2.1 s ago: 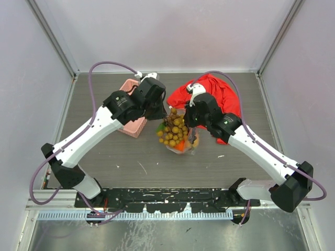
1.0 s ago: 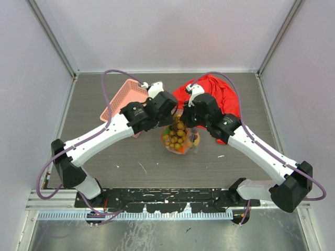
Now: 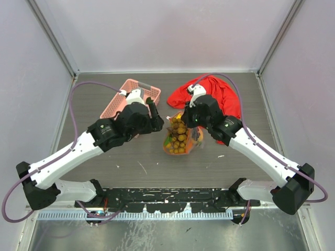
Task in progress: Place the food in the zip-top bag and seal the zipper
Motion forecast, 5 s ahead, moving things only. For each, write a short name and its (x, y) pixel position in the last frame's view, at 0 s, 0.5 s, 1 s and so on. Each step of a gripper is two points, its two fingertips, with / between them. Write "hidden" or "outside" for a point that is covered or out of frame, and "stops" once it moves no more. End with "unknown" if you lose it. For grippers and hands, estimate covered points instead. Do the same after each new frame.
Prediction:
clear zip-top bag with orange zipper: (183, 134) (183, 134) (183, 134) (183, 134) (179, 134) (174, 135) (174, 136) (173, 136) stops
bunch of yellow-brown longans: (177, 135) (177, 135) (177, 135) (177, 135) (176, 134) (174, 133) (174, 135) (172, 135) stops
orange toy bell pepper: (183, 147) (183, 147) (183, 147) (182, 147) (175, 149) (166, 153) stops
dark purple grapes: (197, 135) (197, 135) (197, 135) (196, 135) (191, 136) (184, 137) (183, 136) stops
robot's left gripper: (149, 123)/(163, 121) (151, 136)/(162, 135) (159, 137)/(166, 137) (164, 139)/(168, 139) (167, 135)/(167, 135) (168, 137)/(168, 137) (168, 138)/(169, 138) (167, 139)/(168, 139) (162, 138)/(164, 138) stops
robot's right gripper: (182, 118)/(182, 118) (182, 118)/(182, 118) (182, 118)/(182, 118) (182, 118)/(182, 118) (184, 117)/(184, 117) (187, 119)/(189, 118) (184, 118)/(189, 117) (166, 127)/(173, 123) (168, 126)/(169, 126) stops

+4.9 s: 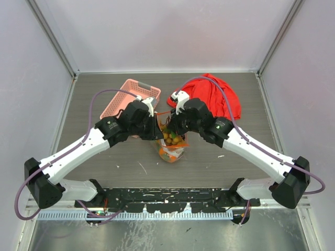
clear zip-top bag with orange zipper: (171, 136) (171, 137) (170, 137) (169, 136) (168, 136) (167, 136) (167, 136) (166, 136) stops
bunch of yellow-brown longans: (170, 134) (170, 134) (170, 134) (168, 133) (166, 132) (166, 133) (165, 133) (164, 133) (161, 132) stops
robot's left gripper: (162, 136)/(163, 136) (162, 136)/(163, 136) (162, 137)/(163, 137) (161, 135)/(162, 135) (159, 135)/(160, 135) (158, 136)/(159, 136) (159, 136)/(159, 136) (159, 136)/(160, 136) (159, 137)/(159, 136) (156, 135)/(157, 135) (156, 136)/(156, 135)
robot's right gripper: (169, 126)/(169, 126) (167, 123)/(167, 122) (167, 124)/(167, 124) (165, 126)/(166, 126) (167, 126)/(174, 121) (163, 120)/(171, 116) (165, 125)/(166, 124) (167, 125)/(168, 125) (161, 129)/(162, 129) (163, 136)/(165, 135) (171, 141)/(173, 140)

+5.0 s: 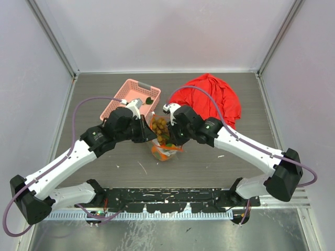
bunch of yellow-brown longans: (161, 131) (159, 130) (158, 129) (157, 129) (157, 129) (156, 130) (156, 130) (155, 131) (154, 132) stops
orange toy bell pepper: (161, 153) (160, 152) (160, 152) (159, 151) (160, 151) (161, 152) (161, 152) (162, 152) (164, 152) (167, 151) (171, 150)
dark purple grapes: hidden hidden hidden hidden hidden hidden (165, 128) (166, 128) (167, 129) (169, 128) (172, 127)
robot's left gripper: (156, 136)/(156, 135) (156, 136)/(157, 136) (156, 136)/(157, 136) (154, 135)/(155, 135) (154, 135)/(155, 135) (155, 136)/(155, 135) (155, 136)/(155, 136) (155, 136)/(155, 135) (148, 132)/(154, 132) (130, 126)/(142, 127) (138, 128)/(147, 131)
robot's right gripper: (171, 141)/(173, 140) (166, 134)/(167, 133) (160, 135)/(161, 134) (167, 137)/(169, 136) (165, 136)/(171, 134) (163, 131)/(173, 125) (172, 130)/(181, 126) (177, 136)/(177, 136) (177, 126)/(177, 126) (181, 124)/(181, 124) (186, 122)/(186, 122)

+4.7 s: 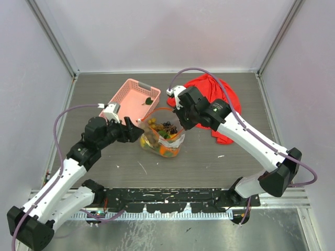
clear zip-top bag with orange zipper: (162, 134) (166, 133) (167, 133) (168, 134) (168, 135) stops
bunch of yellow-brown longans: (153, 133) (156, 133) (158, 134) (160, 135) (160, 137) (159, 138) stops
orange toy bell pepper: (169, 151) (173, 150) stops
robot's left gripper: (132, 128)/(143, 130) (142, 124)/(149, 128) (150, 124)/(152, 126) (150, 125)/(151, 126) (150, 129)/(150, 129) (149, 129)/(149, 129) (149, 129)/(149, 129) (149, 129)/(149, 130) (149, 129)/(149, 130) (149, 129)/(150, 130) (149, 128)/(152, 131)
robot's right gripper: (183, 123)/(183, 123) (186, 122)/(186, 122) (185, 123)/(186, 122) (192, 119)/(193, 119) (185, 119)/(192, 114) (161, 130)/(165, 115) (150, 134)/(148, 119) (145, 131)/(143, 122) (145, 129)/(144, 123) (145, 129)/(145, 126) (146, 129)/(145, 127)

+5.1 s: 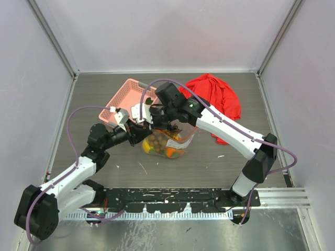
clear zip-top bag with orange zipper: (169, 138) (169, 138) (169, 138) (169, 138) (169, 138) (169, 138) (170, 139) (176, 140) (178, 140) (178, 140) (175, 140)
bunch of yellow-brown longans: (158, 140) (158, 140) (159, 140) (159, 141) (160, 141) (160, 141) (160, 140) (165, 139) (166, 139) (166, 138) (162, 136)
orange toy bell pepper: (174, 152) (174, 152) (175, 152) (175, 151) (176, 151) (176, 151) (177, 151) (181, 153) (182, 154) (181, 153) (177, 153)
dark purple grapes: (173, 129) (174, 129) (174, 129) (175, 129) (176, 129) (176, 130) (175, 130) hidden hidden hidden (181, 133)
yellow toy fruit with green leaf: (148, 147) (148, 147) (148, 147) (148, 148) (149, 148) (148, 148) (149, 148) (154, 146) (155, 146) (155, 143) (153, 142)
robot's left gripper: (151, 129)/(152, 131) (151, 128)/(151, 129) (150, 126)/(151, 128) (153, 126)/(157, 132) (159, 128)/(159, 128) (157, 127)/(157, 128) (154, 126)/(154, 127) (150, 124)/(153, 128) (159, 117)/(163, 127) (165, 124)/(165, 124) (156, 120)/(157, 120)
robot's right gripper: (146, 129)/(145, 127) (148, 127)/(148, 125) (154, 125)/(153, 123) (153, 126)/(153, 124) (154, 127)/(154, 125) (159, 126)/(159, 124) (164, 125)/(164, 123) (174, 125)/(174, 123) (174, 126)/(174, 124) (174, 126)/(175, 124) (181, 127)/(182, 125)

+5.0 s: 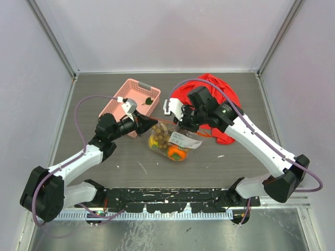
clear zip-top bag with orange zipper: (175, 140) (176, 139) (177, 139) (176, 139) (176, 140) (171, 138) (168, 135) (171, 121) (171, 110) (171, 120) (167, 134)
bunch of yellow-brown longans: (162, 136) (163, 136) (163, 138) (163, 139) (162, 140) (158, 138) (155, 135) (160, 123) (162, 112) (163, 120) (160, 136)
orange toy bell pepper: (177, 153) (178, 153) (179, 152) (180, 152) (181, 151) (175, 149) (172, 146) (177, 132) (179, 118) (175, 126) (175, 132)
dark purple grapes: (181, 133) (182, 132) (182, 132) (181, 132) (181, 132) (176, 129) (174, 125) (175, 112) (173, 101) (169, 113) (165, 128)
yellow toy fruit with green leaf: (153, 142) (155, 142) (157, 142) (158, 143) (158, 144) (153, 142) (149, 140) (154, 131) (156, 117) (154, 116) (152, 122)
robot's left gripper: (156, 120)/(157, 120) (152, 120)/(153, 120) (151, 113)/(158, 121) (161, 117)/(166, 128) (169, 127)/(169, 128) (164, 122)/(164, 123) (159, 119)/(160, 119) (161, 106)/(162, 106) (163, 95)/(163, 95) (159, 125)/(161, 126) (151, 149)/(156, 152)
robot's right gripper: (182, 127)/(182, 125) (186, 130)/(187, 128) (185, 129)/(186, 127) (183, 128)/(183, 126) (182, 129)/(182, 126) (186, 128)/(187, 126) (198, 125)/(199, 123) (197, 107)/(199, 106) (196, 96)/(198, 95) (192, 131)/(194, 130) (190, 143)/(194, 139)

